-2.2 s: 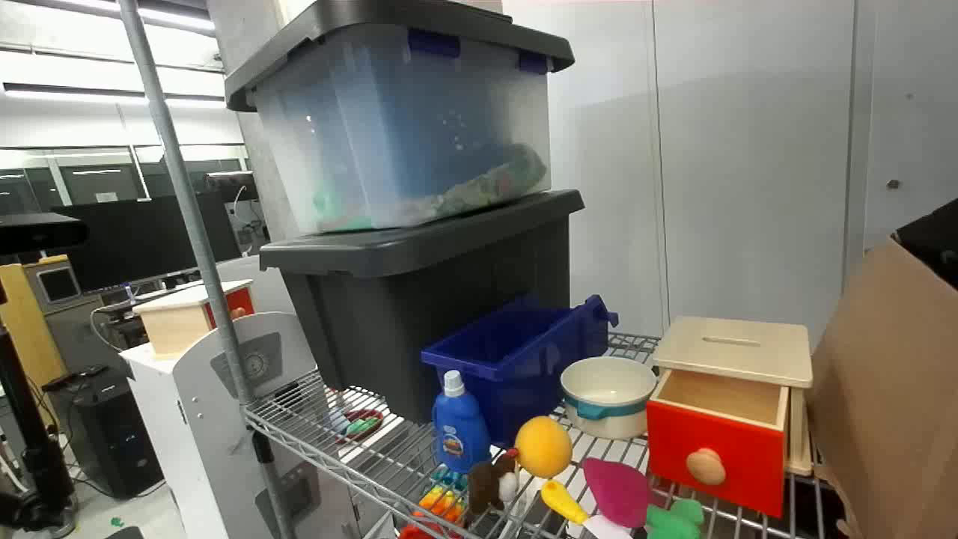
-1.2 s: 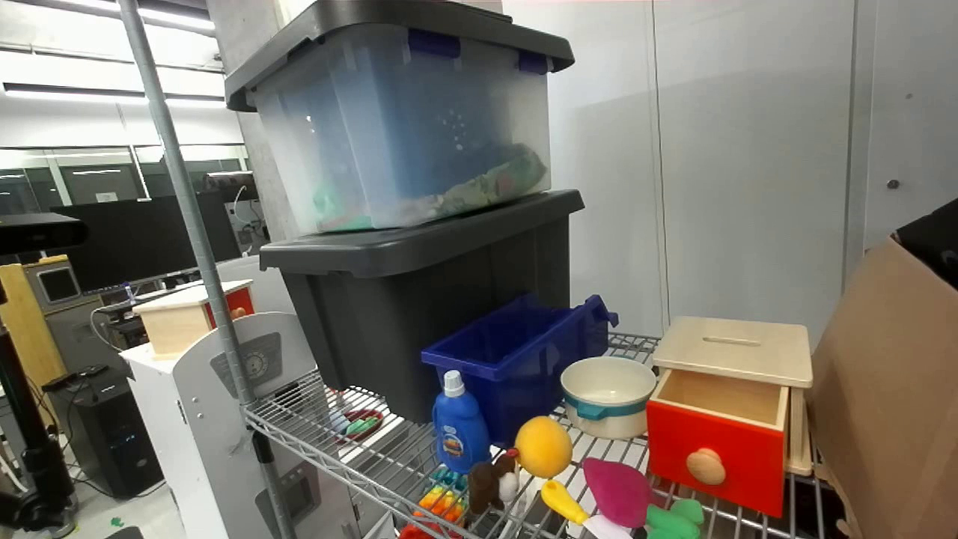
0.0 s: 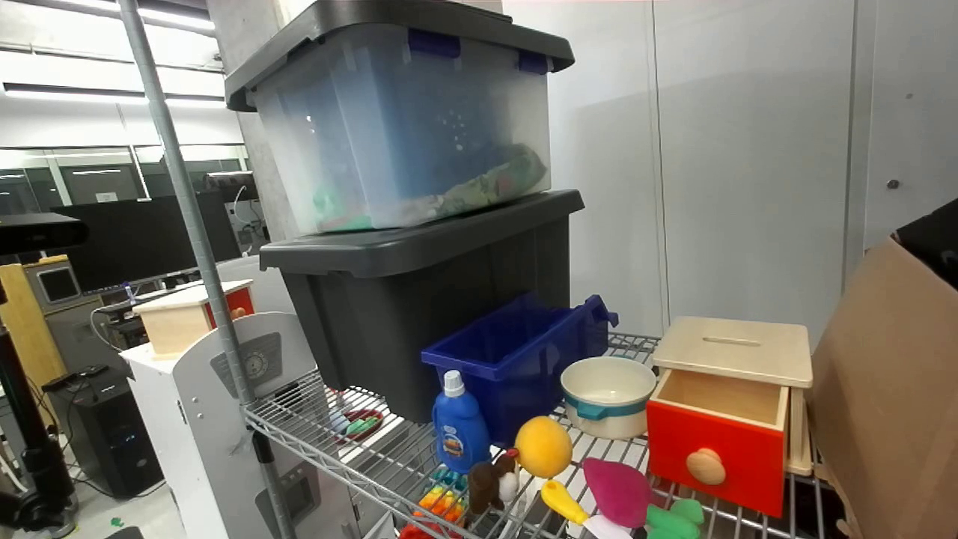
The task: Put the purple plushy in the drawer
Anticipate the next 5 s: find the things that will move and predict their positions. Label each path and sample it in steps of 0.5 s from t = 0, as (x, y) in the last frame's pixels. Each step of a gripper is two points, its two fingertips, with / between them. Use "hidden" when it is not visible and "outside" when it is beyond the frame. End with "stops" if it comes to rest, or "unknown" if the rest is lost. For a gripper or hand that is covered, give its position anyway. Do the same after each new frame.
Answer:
gripper: outside outside outside outside outside outside outside outside outside outside outside/(248, 71)

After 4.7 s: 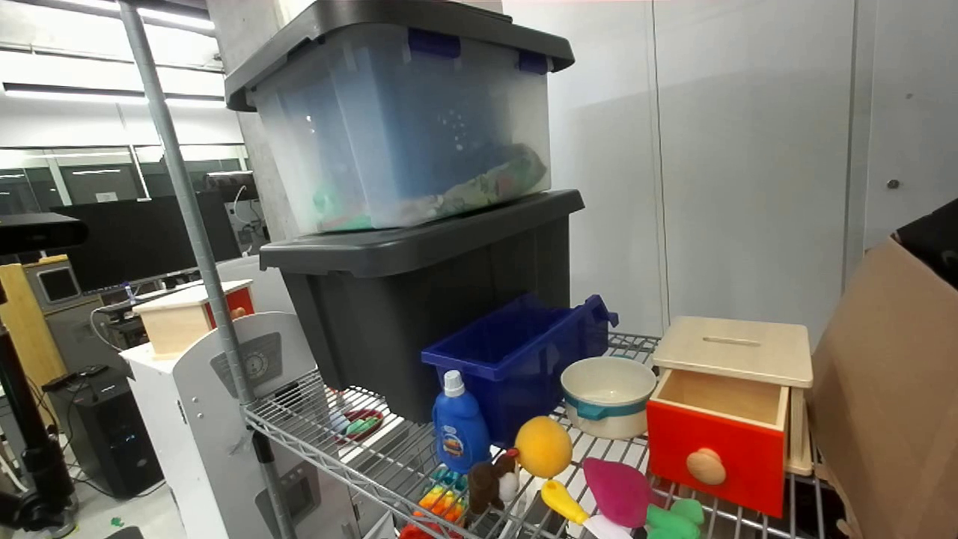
gripper: outside (440, 21)/(312, 109) (545, 63)/(416, 126) (512, 195)/(417, 210) (470, 322)/(389, 306) (429, 425)/(356, 378) (408, 407)/(340, 352) (442, 326)/(369, 293) (461, 346)/(385, 310) (503, 335)/(417, 307) (540, 316)/(443, 305)

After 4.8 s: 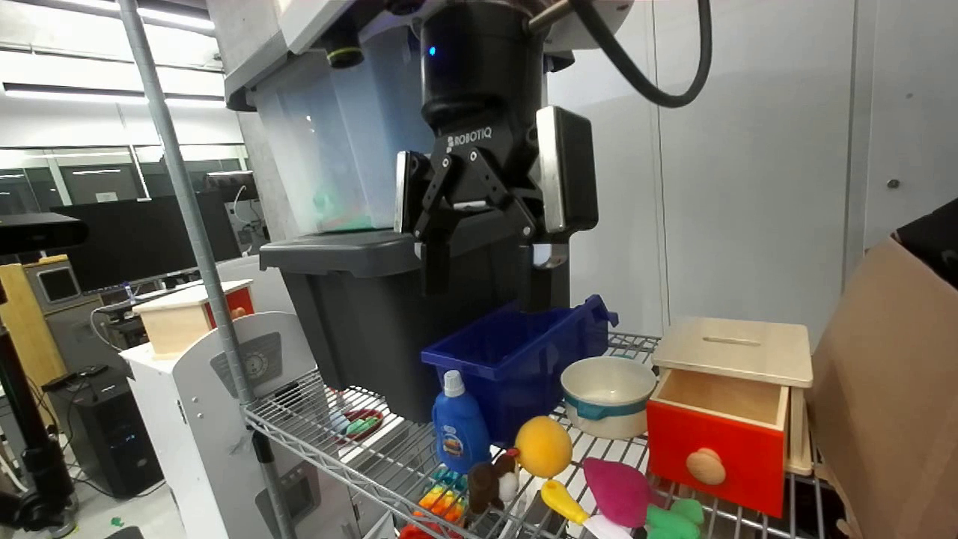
gripper: (532, 312)/(439, 297) (543, 339)/(443, 327) (541, 349)/(442, 335) (566, 367)/(458, 346) (611, 334)/(500, 324) (621, 383)/(519, 367) (617, 414)/(518, 394) (635, 443)/(529, 425) (680, 496)/(565, 478) (697, 491)/(582, 476) (693, 471)/(583, 462)

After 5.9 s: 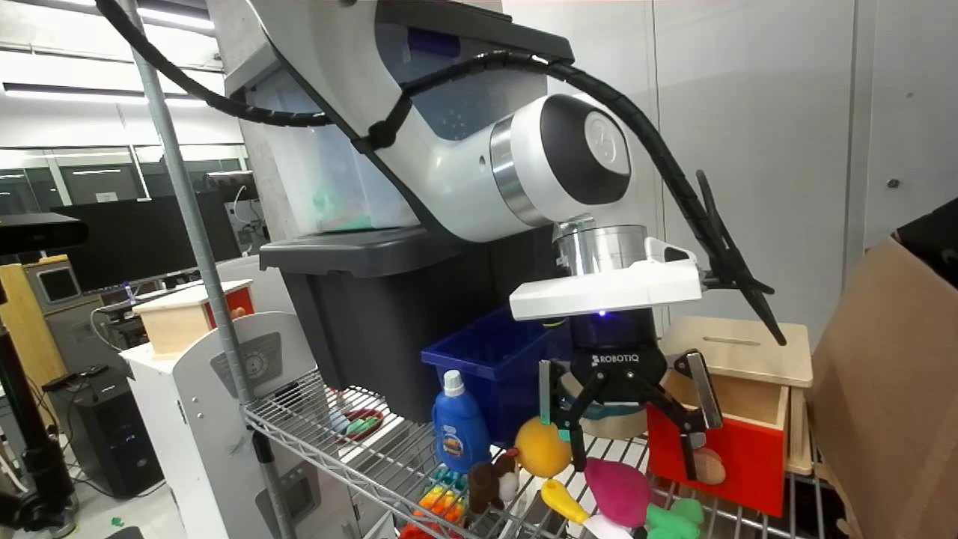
purple plush radish with green leaves: (638, 502) (640, 502) (643, 503) (646, 503) (652, 501) (648, 497) (647, 493) (636, 469) (633, 442) (635, 415) (641, 394)
gripper: (687, 478)/(585, 471) (678, 478)/(580, 472) (677, 487)/(581, 481) (664, 493)/(597, 489) (635, 492)/(623, 492) (630, 488)/(626, 488) (629, 484)/(625, 484) (619, 461)/(615, 461) (609, 420)/(605, 420) (615, 402)/(611, 402) (621, 384)/(617, 384)

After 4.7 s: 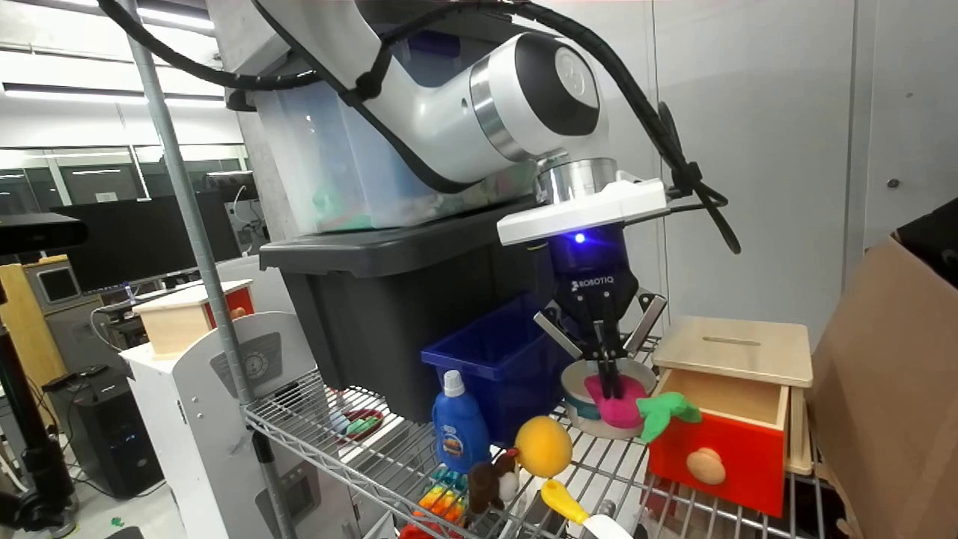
purple plush radish with green leaves: (636, 406) (648, 386) (671, 371) (701, 379) (750, 386) (755, 351) (756, 329) (743, 318) (737, 315) (708, 366) (690, 398)
gripper: (617, 397)/(613, 397) (629, 376)/(625, 376) (649, 357)/(645, 358) (674, 369)/(670, 370) (724, 373)/(719, 374) (732, 340)/(727, 341) (737, 323)/(732, 324) (728, 312)/(724, 314) (720, 307)/(715, 309) (753, 304)/(706, 317) (779, 281)/(679, 311)

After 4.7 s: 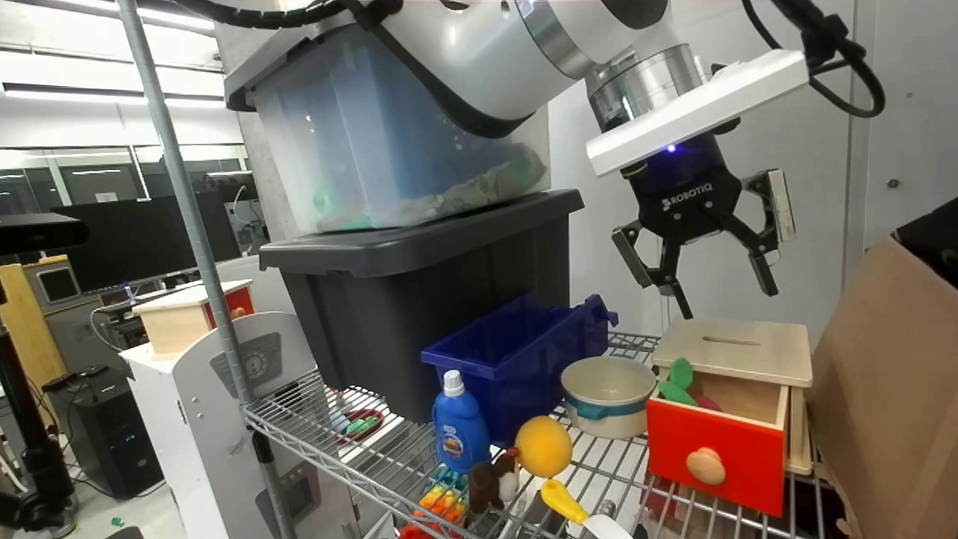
gripper: (768, 295)/(694, 317) (775, 278)/(673, 309) (745, 286)/(646, 311) (702, 328)/(602, 329) (652, 334)/(562, 329) (585, 316)/(511, 312) (550, 303)/(484, 302) (517, 300)/(450, 306) (527, 295)/(452, 312) (534, 280)/(454, 306) (520, 293)/(444, 317)

